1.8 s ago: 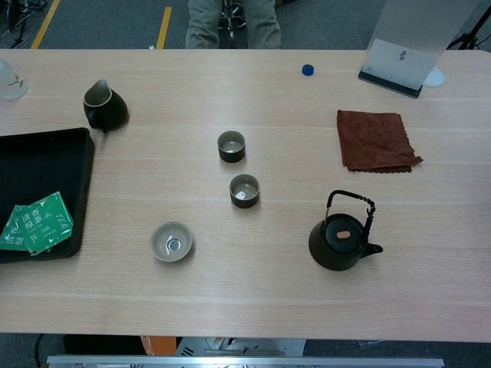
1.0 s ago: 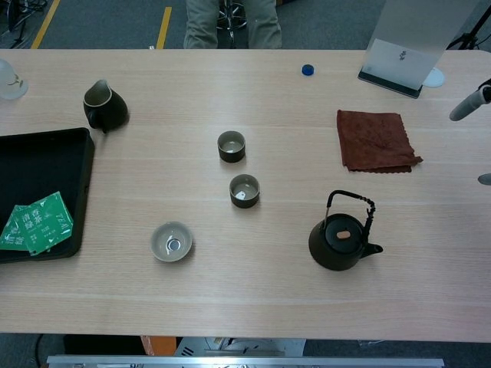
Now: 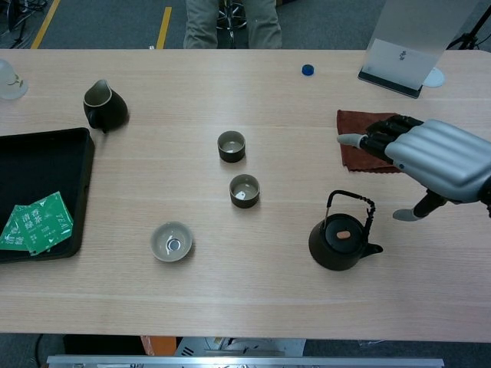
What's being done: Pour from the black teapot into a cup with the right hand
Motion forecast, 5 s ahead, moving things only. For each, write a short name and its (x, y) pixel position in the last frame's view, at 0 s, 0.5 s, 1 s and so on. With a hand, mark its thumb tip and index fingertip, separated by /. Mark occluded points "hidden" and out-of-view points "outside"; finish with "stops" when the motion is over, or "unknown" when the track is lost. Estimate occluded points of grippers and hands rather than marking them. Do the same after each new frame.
black teapot: (341, 236) (341, 236) (341, 236) (337, 232) (326, 224) (325, 223) (325, 223) (325, 223) (325, 223) (313, 224) (305, 227)
right robot hand: (394, 215)/(338, 139) (390, 223)/(336, 153) (382, 226)/(331, 161) (359, 205)/(314, 142) (328, 179)/(286, 116) (314, 171)/(271, 102) (338, 201)/(290, 142) (353, 196)/(311, 141) (336, 188)/(297, 136) (305, 184)/(265, 135) (283, 191)/(241, 141)

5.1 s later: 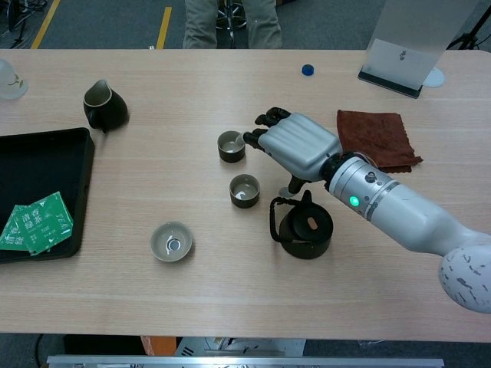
black teapot: (304, 228) (304, 228) (304, 228) (311, 225) (336, 215) (353, 209) (355, 209) (356, 209) (356, 209) (353, 207) (339, 203)
right robot hand: (279, 192)/(237, 143) (255, 212)/(202, 159) (259, 228)/(206, 180) (271, 233)/(222, 192) (308, 225)/(259, 180) (342, 212)/(296, 161) (372, 207)/(329, 150) (399, 210)/(355, 150) (412, 215)/(365, 152) (403, 204)/(355, 139) (378, 183)/(332, 122)

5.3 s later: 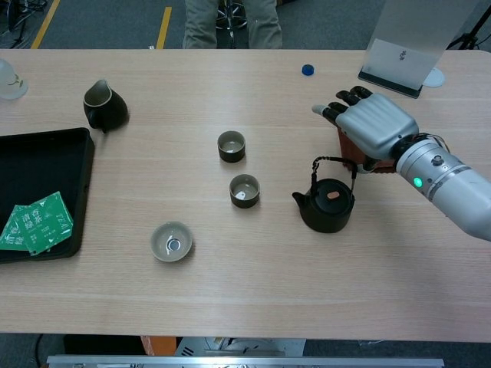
right robot hand: (356, 168)/(313, 109) (350, 163)/(313, 104) (353, 169)/(327, 129) (350, 172)/(324, 133) (330, 183)/(305, 147) (324, 193)/(302, 159) (324, 198)/(306, 166) (329, 205)/(313, 179) (329, 213)/(316, 190) (327, 214)/(322, 192) (325, 214)/(329, 192)

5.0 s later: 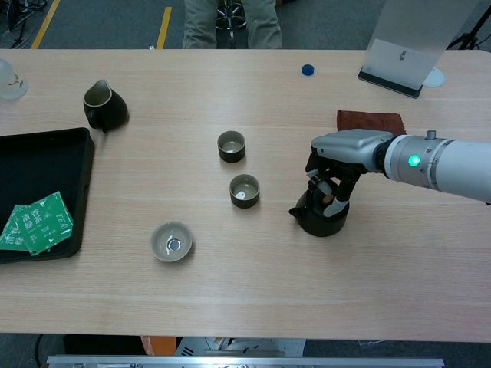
black teapot: (321, 204) (316, 198) (310, 185) (315, 176) (321, 166) (321, 148) (303, 138) (282, 139) (275, 143) (273, 144) (271, 144)
right robot hand: (325, 214)/(329, 192) (306, 209)/(328, 184) (295, 193)/(326, 166) (296, 168)/(327, 152) (304, 142)/(328, 141) (301, 127)/(324, 127) (280, 123)/(303, 122) (255, 132)/(278, 128) (245, 141)/(268, 135) (242, 147)/(264, 140) (240, 150)/(261, 141)

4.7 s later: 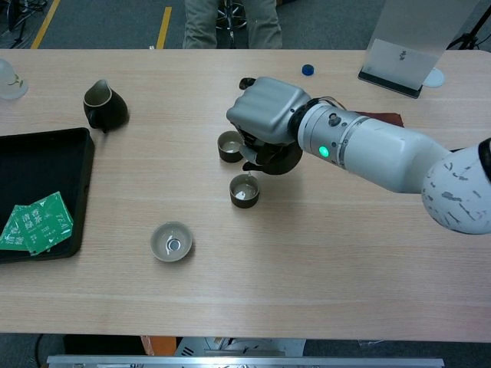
black teapot: (272, 144) (270, 144) (270, 143) (271, 146) (272, 151) (287, 155) (313, 159) (319, 168) (319, 172) stops
right robot hand: (241, 148)/(262, 140) (239, 151)/(261, 142) (240, 150)/(261, 141) (241, 152)/(263, 144) (244, 151)/(266, 145) (263, 146)/(286, 144) (292, 148)/(314, 147) (300, 158)/(321, 156) (303, 163)/(323, 161) (305, 166)/(322, 162) (311, 158)/(310, 144)

